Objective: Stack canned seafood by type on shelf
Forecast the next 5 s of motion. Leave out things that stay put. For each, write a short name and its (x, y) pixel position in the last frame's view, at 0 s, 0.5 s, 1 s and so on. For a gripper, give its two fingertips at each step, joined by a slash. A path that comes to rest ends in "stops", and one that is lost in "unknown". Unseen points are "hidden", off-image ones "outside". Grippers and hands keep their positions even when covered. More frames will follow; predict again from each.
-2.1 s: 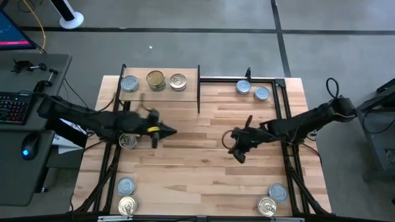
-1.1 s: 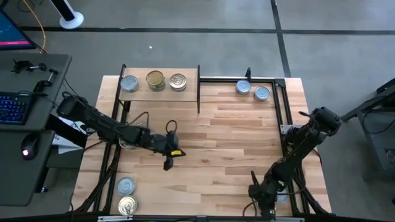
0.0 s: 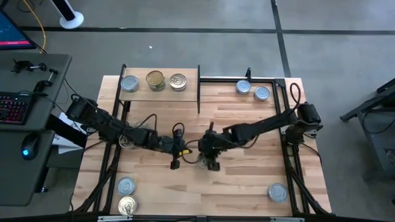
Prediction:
gold-lidded can with blue label: (204, 160) (203, 161) (203, 161) (200, 161) (196, 162) (195, 163) (197, 162) (197, 154) (189, 124) (180, 94) (175, 76)
robot's left gripper: (192, 152)/(192, 152) (196, 156)/(196, 156) (197, 157)/(197, 157) (195, 157)/(195, 157) (189, 157)/(189, 157) (171, 146)/(171, 146) (171, 146)/(171, 146) (172, 146)/(172, 146) (171, 133)/(171, 133) (148, 103)/(148, 103) (149, 104)/(149, 104)
robot's right gripper: (202, 156)/(202, 156) (221, 166)/(221, 166) (214, 158)/(214, 158) (209, 159)/(209, 159) (200, 157)/(200, 157) (197, 161)/(195, 156) (200, 167)/(195, 154) (201, 162)/(196, 151) (188, 148)/(185, 141) (177, 87)/(177, 80) (177, 81)/(176, 75)

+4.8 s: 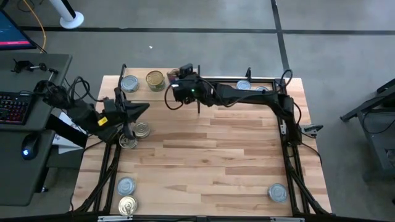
robot's left gripper: (149, 104)/(149, 104) (150, 105)/(150, 105) (150, 105)/(150, 105) (150, 105)/(150, 105) (150, 105)/(150, 105) (150, 105)/(150, 105) (153, 111)/(153, 111) (171, 139)/(171, 139) (159, 167)/(159, 167) (139, 190)/(139, 190) (126, 189)/(126, 189)
robot's right gripper: (177, 81)/(177, 74) (177, 80)/(176, 73) (177, 81)/(176, 73) (178, 82)/(177, 73) (177, 84)/(177, 73) (178, 88)/(178, 73) (178, 90)/(181, 74) (201, 120)/(202, 103) (233, 154)/(234, 140) (220, 156)/(221, 148) (218, 145)/(218, 144)

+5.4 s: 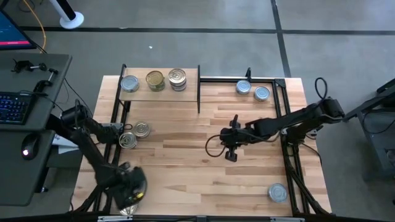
blue-grey can with teal label: hidden hidden hidden (157, 162) (177, 157) (190, 153) stops
robot's left gripper: (139, 181)/(139, 181) (187, 159)/(187, 159) (167, 154)/(167, 154) (142, 161)/(142, 161) (168, 158)/(168, 158) (189, 151)/(189, 151) stops
robot's right gripper: (221, 144)/(221, 144) (222, 143)/(222, 143) (222, 144)/(222, 144) (220, 143)/(220, 143) (220, 143)/(220, 143) (220, 145)/(220, 145) (207, 154)/(207, 154) (206, 152)/(206, 152) (202, 150)/(202, 150) stops

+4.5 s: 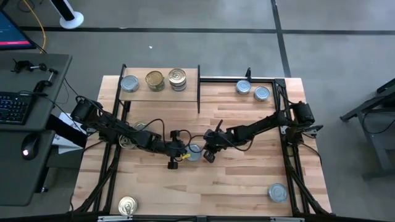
blue-grey can with teal label: (193, 152) (193, 152) (190, 153) (186, 157) (185, 158) (188, 157) (191, 155) stops
robot's left gripper: (186, 152)/(186, 152) (187, 151)/(187, 151) (185, 151)/(185, 151) (182, 151)/(182, 151) (172, 141)/(172, 141) (171, 147)/(171, 147) (177, 150)/(177, 150) (178, 153)/(179, 162) (183, 151)/(186, 164) (184, 150)/(187, 162) (185, 151)/(188, 159)
robot's right gripper: (204, 148)/(204, 148) (202, 149)/(202, 149) (195, 151)/(195, 151) (187, 147)/(187, 147) (187, 157)/(186, 153) (192, 159)/(187, 147) (196, 155)/(191, 144) (201, 147)/(197, 135) (216, 123)/(215, 110) (234, 121)/(238, 109) (233, 120)/(238, 108)

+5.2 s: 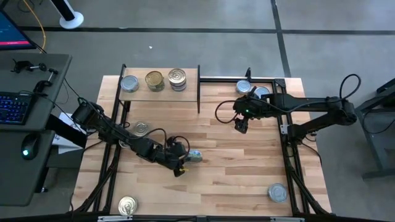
blue-grey can with teal label: (193, 156) (191, 150) (151, 93) (139, 88) (130, 84) (130, 84) (129, 84) (128, 84) (128, 84) hidden hidden
robot's left gripper: (188, 154)/(189, 158) (186, 147)/(187, 152) (142, 93)/(146, 98) (124, 82)/(128, 86) (121, 83)/(124, 88) (123, 84)/(126, 89) (120, 87)/(123, 93) (120, 86)/(123, 93) (120, 84)/(125, 94) (120, 81)/(125, 93) (116, 80)/(123, 91)
robot's right gripper: (233, 120)/(238, 108) (231, 119)/(236, 108) (227, 117)/(232, 106) (225, 117)/(231, 106) (224, 116)/(230, 106) stops

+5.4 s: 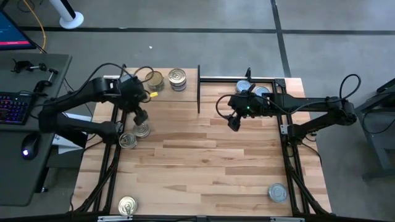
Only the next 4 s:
silver can with ridged lid: (141, 129) hidden hidden hidden (162, 131) (183, 136) (209, 145) (215, 147) (215, 147)
robot's left gripper: (141, 110)/(148, 119) (159, 139)/(162, 148) (162, 149)/(166, 156) (140, 130)/(141, 130) (144, 130)/(144, 130) (187, 140)/(187, 140) (215, 143)/(215, 143) (206, 146)/(206, 146) (207, 145)/(207, 145)
robot's right gripper: (222, 117)/(228, 106) (224, 118)/(229, 107) (223, 118)/(228, 107) (223, 118)/(228, 107) (221, 120)/(227, 110) (234, 136)/(240, 126) (234, 149)/(241, 139) (233, 145)/(233, 144) (225, 145)/(225, 145)

